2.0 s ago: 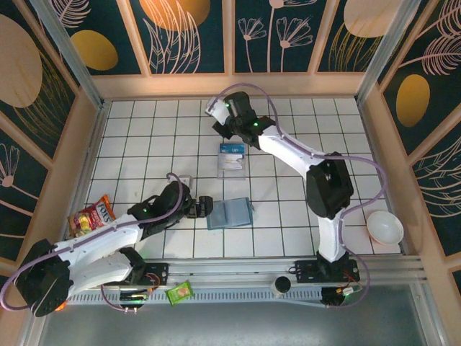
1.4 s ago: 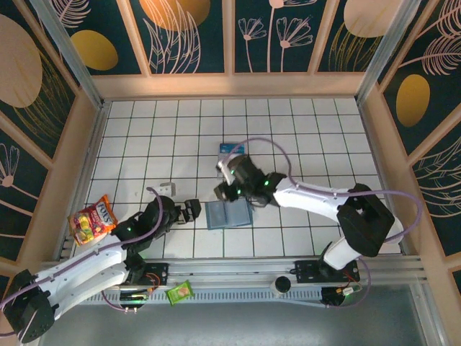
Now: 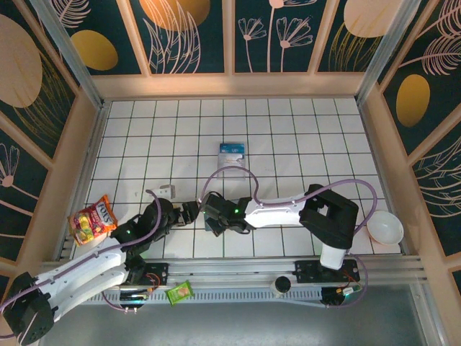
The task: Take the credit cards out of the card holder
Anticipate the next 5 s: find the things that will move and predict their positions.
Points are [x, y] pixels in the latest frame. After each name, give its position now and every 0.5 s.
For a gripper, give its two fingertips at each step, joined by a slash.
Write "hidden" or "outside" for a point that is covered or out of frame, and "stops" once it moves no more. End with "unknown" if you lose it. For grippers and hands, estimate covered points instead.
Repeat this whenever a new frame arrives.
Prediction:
robot's left gripper: [177, 207]/[195, 204] [201, 212]/[203, 212] [207, 219]/[207, 219] [207, 221]/[207, 221] [210, 217]/[210, 217] [228, 222]/[228, 222] [227, 210]/[228, 210] [211, 214]/[212, 214] [209, 214]/[209, 214] [207, 216]/[207, 216] [206, 217]/[206, 217]
robot's right gripper: [215, 220]/[215, 219] [214, 212]/[215, 212] [216, 213]/[216, 213] [214, 216]/[221, 213] [222, 211]/[230, 209] [243, 204]/[252, 203] [242, 205]/[244, 204] [233, 222]/[233, 222] [220, 212]/[223, 211] [216, 215]/[222, 214] [213, 214]/[219, 213]

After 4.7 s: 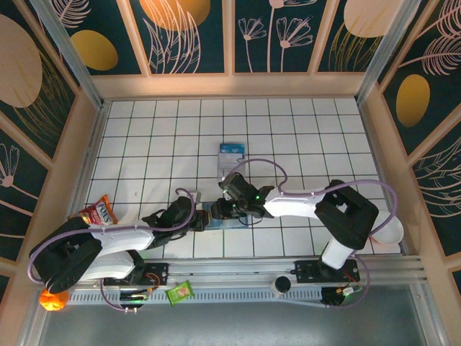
blue credit card: [213, 215] [213, 215] [213, 215] [215, 214] [215, 214] [216, 214] [216, 214] [217, 213] [220, 212] [224, 212] [230, 211]
robot's right gripper: [214, 214]/[220, 213] [214, 215]/[220, 215] [217, 214]/[223, 213] [217, 213]/[224, 211] [217, 211]/[224, 210] [218, 211]/[224, 210] [220, 212]/[226, 212] [221, 212]/[226, 211] [225, 211]/[226, 211] [232, 210]/[232, 210] [237, 208]/[237, 208]

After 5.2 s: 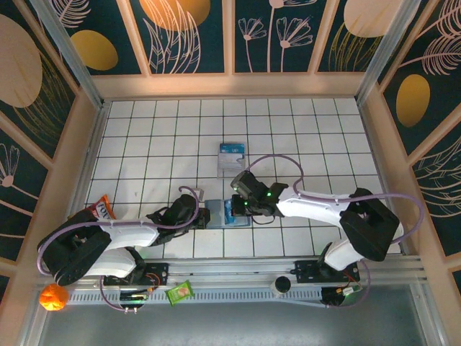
blue credit card: [232, 211] [232, 212] [231, 199] [228, 177] [225, 155] [229, 149] stops
robot's left gripper: [209, 213]/[209, 213] [210, 212]/[210, 212] [211, 213]/[211, 213] [198, 201]/[220, 203] [182, 201]/[205, 201] [175, 197]/[198, 193] [178, 199]/[201, 195] [180, 200]/[202, 196] [180, 199]/[202, 195] [179, 193]/[202, 189] [164, 175]/[188, 168]
robot's right gripper: [235, 209]/[236, 209] [229, 209]/[231, 209] [233, 202]/[234, 202] [225, 164]/[226, 164] [224, 151]/[224, 151] [229, 150]/[229, 149] [232, 146]/[232, 146] [231, 145]/[231, 145] [231, 152]/[232, 146] [218, 127]/[223, 120] [240, 132]/[250, 129]

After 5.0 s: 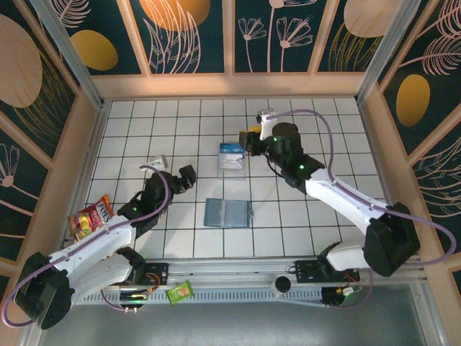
robot's left gripper: [164, 174]/[187, 167] [131, 160]/[155, 147] [116, 157]/[141, 146] [115, 159]/[141, 153] [113, 156]/[139, 150] [110, 156]/[137, 148] [119, 158]/[145, 152] [117, 163]/[143, 156] stops
robot's right gripper: [241, 132]/[251, 129] [262, 138]/[278, 139] [266, 141]/[292, 144] [269, 146]/[295, 149] [274, 145]/[300, 150] [279, 148]/[304, 154] [282, 146]/[308, 150] [311, 146]/[338, 153] [316, 158]/[341, 164] stops

